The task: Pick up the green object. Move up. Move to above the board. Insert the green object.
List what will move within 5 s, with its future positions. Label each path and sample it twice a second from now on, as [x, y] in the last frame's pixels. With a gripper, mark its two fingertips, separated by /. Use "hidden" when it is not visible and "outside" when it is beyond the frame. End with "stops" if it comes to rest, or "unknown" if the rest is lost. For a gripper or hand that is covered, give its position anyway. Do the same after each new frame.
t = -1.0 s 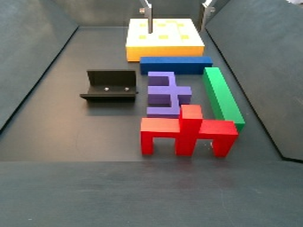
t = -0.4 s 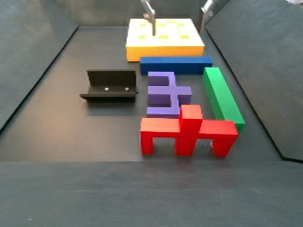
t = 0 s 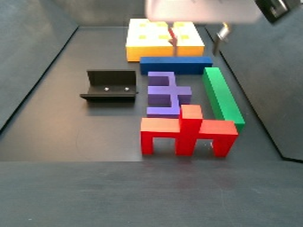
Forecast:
green rectangular bar: [222, 97] [222, 97] [222, 97] [222, 97] [225, 98] [228, 97] [231, 96] [235, 91] [258, 40] [272, 9] hidden
gripper: [174, 53]/[212, 53] [194, 72]/[229, 72] [202, 87]/[237, 89] [205, 93]/[239, 95] [215, 93]/[230, 94] [217, 92]/[233, 93] [219, 91]/[235, 92] [224, 84]/[240, 85] [238, 43]/[257, 44] outside outside

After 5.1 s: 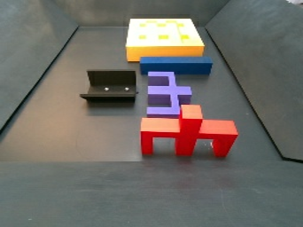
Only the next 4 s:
green rectangular bar: hidden hidden hidden hidden [176, 5] [175, 11] [174, 20] [174, 26] [176, 27]
gripper: outside outside outside outside outside [168, 8]/[179, 7] [165, 16]/[176, 17] [166, 23]/[177, 23] [168, 24]/[179, 24]

